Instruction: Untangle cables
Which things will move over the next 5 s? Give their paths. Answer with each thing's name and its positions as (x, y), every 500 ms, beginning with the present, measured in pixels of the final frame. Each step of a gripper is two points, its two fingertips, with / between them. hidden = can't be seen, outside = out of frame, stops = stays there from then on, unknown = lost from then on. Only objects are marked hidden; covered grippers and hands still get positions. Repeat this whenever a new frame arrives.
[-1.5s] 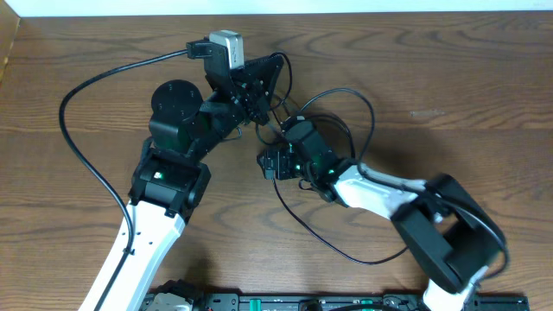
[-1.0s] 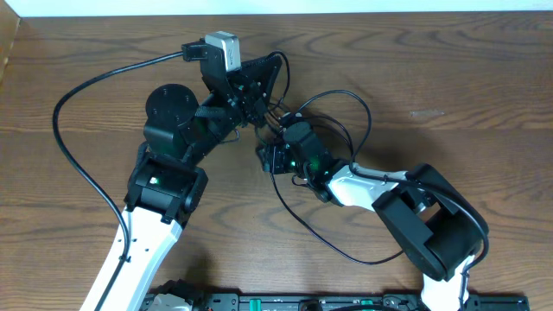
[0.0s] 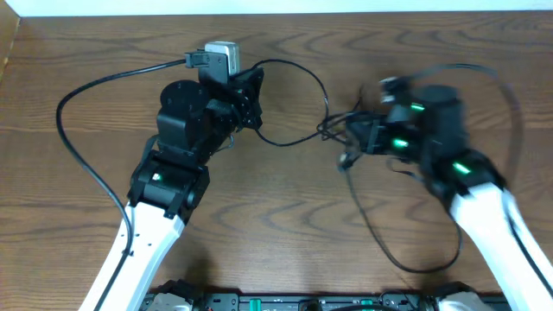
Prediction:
coiled black cable: (307, 117) (261, 121) (216, 125) (205, 165) (211, 176) (225, 176) (234, 174) stops
loose black cable: (385, 194) (421, 190) (458, 186) (364, 204) (346, 207) stops
robot's left gripper: (259, 70)/(260, 70) (201, 76)/(202, 76) (81, 91)/(82, 90) (50, 103)/(51, 102) (117, 82)/(118, 81) (184, 84)/(185, 83) (231, 96)/(233, 97) (223, 106)/(226, 106) (218, 104)/(220, 105) stops
robot's right gripper: (346, 123)/(346, 123) (437, 124)/(437, 124) (502, 158)/(502, 158) (527, 171)/(527, 171) (470, 151)/(470, 151) (382, 159)/(382, 159) (329, 182)/(329, 182) (313, 194)/(313, 194) (288, 208)/(301, 192) (280, 211)/(294, 191) (274, 220)/(288, 199)

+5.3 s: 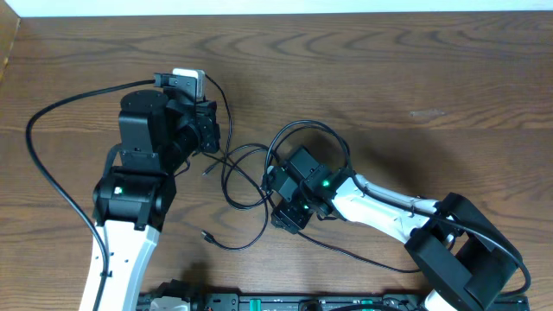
coiled black cable: (239, 173) (239, 173) (239, 173) (239, 173) (239, 173) (238, 173) (237, 172) (244, 166) (268, 150) (276, 150) (276, 150)
loose black cable: (346, 207) (346, 207) (346, 207) (346, 207) (346, 207) (345, 207) (347, 203) (360, 192) (388, 158) (389, 82) (409, 85)
robot's left gripper: (212, 103)/(214, 103) (211, 103)/(213, 104) (211, 105)/(213, 105) (211, 105)/(213, 106) (209, 105)/(211, 106) (209, 106)/(211, 106) (209, 108)/(212, 109) (209, 109)/(211, 109) (209, 109)/(211, 109) (209, 112)/(212, 112) (209, 114)/(212, 114)
robot's right gripper: (274, 223)/(288, 202) (271, 226)/(285, 204) (271, 224)/(286, 200) (281, 221)/(297, 198) (275, 219)/(292, 194) (268, 222)/(277, 208) (280, 221)/(280, 221) (302, 168)/(302, 168) (369, 102)/(369, 102) (414, 9)/(414, 9) (444, 8)/(444, 8)

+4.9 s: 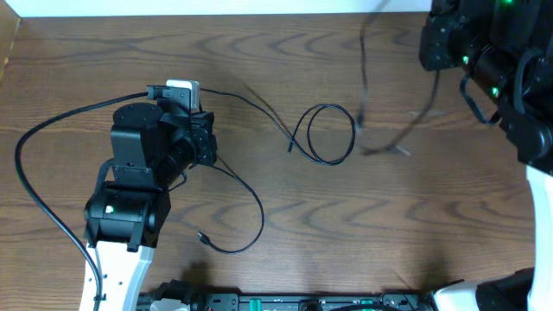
loose black cable: (399, 82) (474, 105) (515, 144) (525, 185) (543, 179) (531, 187) (516, 177) (510, 173) stops
robot's left gripper: (209, 114)/(212, 114) (209, 114)/(212, 115) (209, 114)/(212, 115) (209, 115)/(212, 115) (210, 118)/(212, 118) (229, 119)/(231, 119) (231, 122)/(233, 123) (231, 127)/(233, 128) (222, 128)/(226, 128) stops
robot's right gripper: (439, 7)/(439, 7) (533, 4)/(533, 4) outside outside outside outside outside outside outside (523, 48)/outside (355, 112)/(393, 105)

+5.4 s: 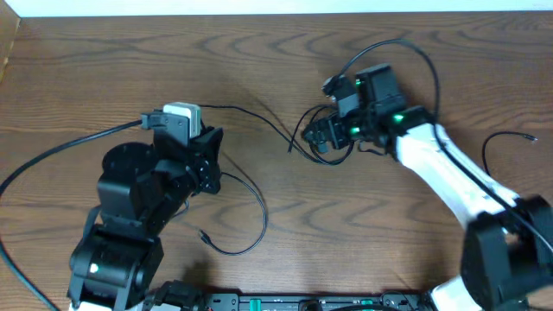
coiled black cable: (276, 155) (276, 155) (276, 155) (272, 155) (265, 154) (264, 147) (264, 138) (292, 117) (344, 95) (399, 98) (369, 114)
robot's left gripper: (216, 129)/(221, 130) (219, 131)/(224, 133) (219, 131)/(224, 133) (219, 131)/(224, 132) (219, 131)/(224, 132) (219, 132)/(224, 133) (213, 131)/(230, 136) (214, 132)/(232, 137) (215, 136)/(232, 141) (220, 137)/(236, 141) (220, 138)/(237, 143)
robot's right gripper: (302, 135)/(332, 121) (290, 152)/(320, 138) (294, 156)/(325, 142) (282, 152)/(312, 137) (280, 150)/(284, 148) (282, 151)/(282, 151) (310, 124)/(310, 124) (348, 57)/(348, 57) (441, 5)/(441, 5) (492, 31)/(492, 31) (385, 74)/(385, 74)

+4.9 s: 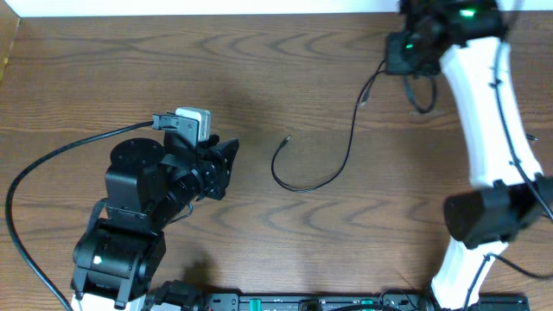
coiled black cable: (372, 112) (361, 123) (359, 138) (356, 145) (357, 151) (359, 153) (358, 154) (357, 154) (355, 153) (353, 142) (356, 106)
robot's left gripper: (220, 137)/(237, 142) (220, 140)/(237, 145) (220, 142)/(237, 147) (220, 145)/(237, 150) (220, 146)/(237, 151) (220, 148)/(236, 153) stops
robot's right gripper: (398, 65)/(398, 65) (361, 97)/(361, 97) (345, 131)/(345, 131) (329, 160)/(329, 160) (334, 171)/(334, 171) (343, 173)/(343, 173) (334, 173)/(340, 174) (324, 174)/(337, 178) (327, 183)/(327, 183) (326, 158)/(326, 158) (360, 94)/(360, 94)

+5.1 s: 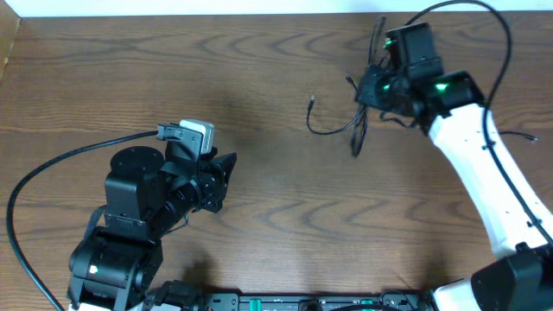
coiled black cable: (357, 99) (386, 78) (404, 106) (411, 104) (394, 105) (386, 105) stops
robot's right gripper: (367, 88)/(367, 88) (406, 36)/(406, 36) (517, 23)/(517, 23) (510, 49)/(510, 49) (384, 87)/(384, 87) (350, 104)/(350, 104) (351, 110)/(351, 110) (352, 120)/(352, 120) (341, 119)/(362, 123) (334, 122)/(356, 125) (343, 123)/(343, 123)

